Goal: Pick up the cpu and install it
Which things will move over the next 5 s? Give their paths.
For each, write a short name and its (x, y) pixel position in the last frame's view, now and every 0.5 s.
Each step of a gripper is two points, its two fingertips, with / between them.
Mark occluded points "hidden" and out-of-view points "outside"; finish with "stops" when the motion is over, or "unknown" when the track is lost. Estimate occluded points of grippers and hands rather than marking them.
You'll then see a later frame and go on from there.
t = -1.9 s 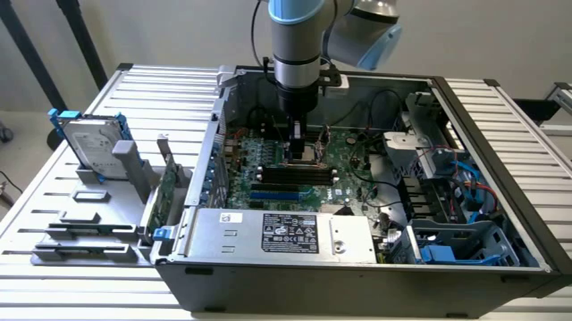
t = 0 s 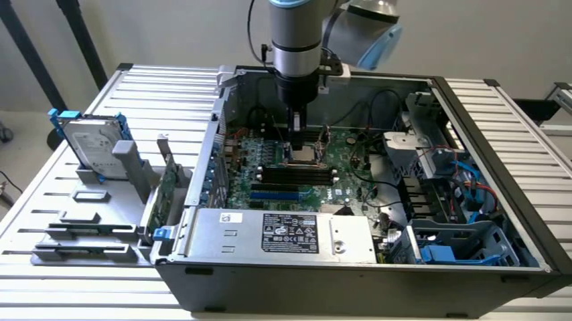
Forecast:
gripper: (297, 152)/(297, 139) (297, 147)/(297, 141) (298, 140)/(298, 140) (300, 137)/(300, 136) (301, 133)/(301, 133) (298, 133)/(298, 133) (290, 134)/(290, 134) stops

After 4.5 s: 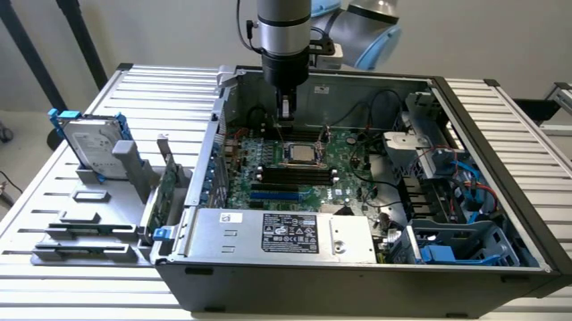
metal CPU socket load plate: (324, 143) (324, 143) (324, 143) (324, 143) (324, 143) (324, 143) (324, 143) (324, 143) (321, 142) (315, 144) (303, 152)
gripper: (288, 134)/(288, 134) (289, 134)/(289, 134) (300, 134)/(300, 134) (311, 132)/(311, 132) (323, 129)/(323, 129) (334, 127)/(334, 126) (341, 129)/(341, 129) (339, 133)/(339, 132) (332, 135)/(332, 135) (323, 135)/(323, 135) (313, 134)/(313, 134)

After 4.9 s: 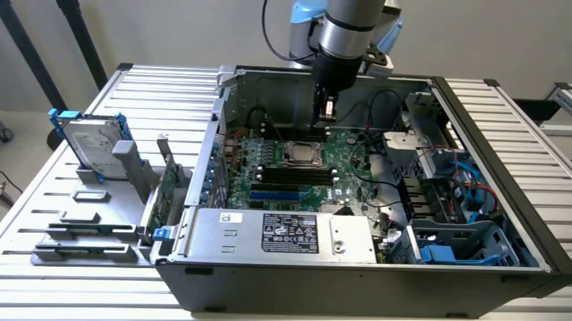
gripper: (315, 134)/(315, 134) (307, 135)/(307, 134) (301, 136)/(301, 136) (296, 140)/(296, 139) (290, 143)/(290, 143) (286, 146)/(286, 146) (286, 149)/(286, 149) stops

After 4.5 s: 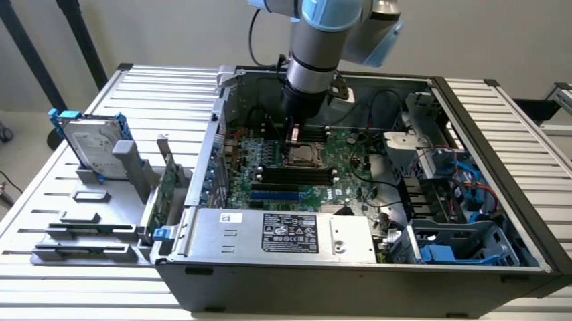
gripper: (285, 154)/(285, 153) (285, 151)/(285, 151) (284, 148)/(284, 148) (281, 145)/(281, 144) (280, 144)/(281, 144) (280, 144)/(281, 144) (280, 144)/(281, 144) (277, 144)/(277, 144) (271, 142)/(271, 142) stops

